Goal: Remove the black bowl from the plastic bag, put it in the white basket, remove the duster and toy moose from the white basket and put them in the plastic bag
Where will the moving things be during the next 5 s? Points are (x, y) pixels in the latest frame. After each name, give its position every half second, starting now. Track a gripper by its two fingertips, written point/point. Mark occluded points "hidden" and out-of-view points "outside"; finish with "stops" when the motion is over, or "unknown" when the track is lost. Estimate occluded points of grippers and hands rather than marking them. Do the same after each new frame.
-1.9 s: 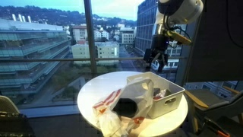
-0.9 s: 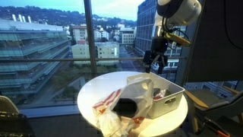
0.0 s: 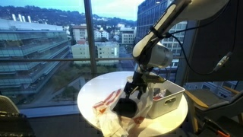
black bowl: (125, 107) (125, 108) (126, 109) (126, 109) (126, 109) (125, 109) (125, 110) (125, 110) (129, 107) (138, 93) (139, 70)
gripper: (138, 99)/(127, 100) (135, 105)/(125, 108) (139, 111)/(128, 113) (135, 113)/(123, 113) (133, 113)/(126, 113) (131, 113)/(130, 113) (130, 110)/(129, 110) (138, 110)/(138, 110) (144, 101)/(143, 102) (157, 87)/(156, 87) (154, 67)/(153, 67)

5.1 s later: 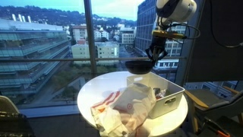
black bowl: (139, 67) (140, 73) (141, 79) (143, 85) (144, 88) stops
black duster: (155, 92) (155, 92) (155, 92) (155, 92) (155, 92) (155, 92) (155, 92) (155, 92) (154, 91) (153, 83) (147, 78)
gripper: (153, 66)/(153, 66) (150, 74)/(150, 74) (154, 78)/(153, 78) (154, 80)/(146, 78) (161, 87)/(149, 85) (160, 92)/(148, 90) (156, 93)/(149, 92) (154, 90)/(153, 90) (154, 88)/(153, 88) (159, 77)/(158, 77) (151, 74)/(150, 74)

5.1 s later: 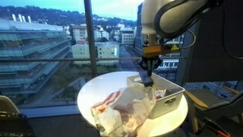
black duster: (146, 78) (141, 93) (136, 111) (127, 112) (131, 119) (130, 121) stops
gripper: (150, 75)/(149, 75) (145, 88)/(144, 88) (140, 106)/(139, 106) (130, 106)/(128, 106) (132, 98)/(122, 100) (142, 76)/(129, 75) (154, 68)/(142, 64) (164, 72)/(153, 70) (160, 83)/(149, 82) (161, 89)/(151, 88) (161, 92)/(152, 91)

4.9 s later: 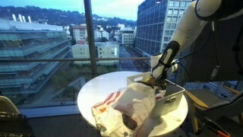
gripper: (162, 92)/(152, 90) (158, 94)/(154, 93) (154, 89)/(153, 89) (156, 89)/(151, 89) (160, 86)/(149, 85) (164, 90)/(153, 92) (161, 89)/(151, 92) (162, 91)/(152, 94) (160, 94)/(154, 96) (157, 93)/(156, 94) (156, 81)/(155, 82)

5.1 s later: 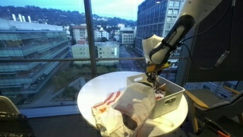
brown toy moose: (156, 88) (153, 77) (148, 70) (146, 72) (151, 82) (158, 91) (158, 92) stops
gripper: (156, 79)/(154, 80) (151, 64)/(150, 65) (147, 57)/(146, 57) (145, 59)/(144, 59) (148, 78)/(147, 77) (162, 88)/(161, 88) (168, 87)/(160, 86) (166, 86)/(153, 84) (162, 89)/(150, 88) (156, 93)/(150, 91) (153, 91)/(152, 91)

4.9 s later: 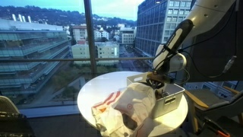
brown toy moose: (158, 94) (158, 92) (157, 78) (155, 61) (149, 55) (144, 53) (140, 52) (139, 58) (138, 71) (136, 86) (134, 89)
gripper: (153, 92)/(151, 91) (154, 88)/(153, 88) (155, 71)/(154, 71) (152, 51)/(151, 51) (147, 42)/(146, 42) (144, 42)/(144, 41) (141, 36)/(141, 35) (140, 40)/(140, 38) (136, 60)/(136, 59) (134, 77)/(134, 76) (136, 85)/(135, 85)

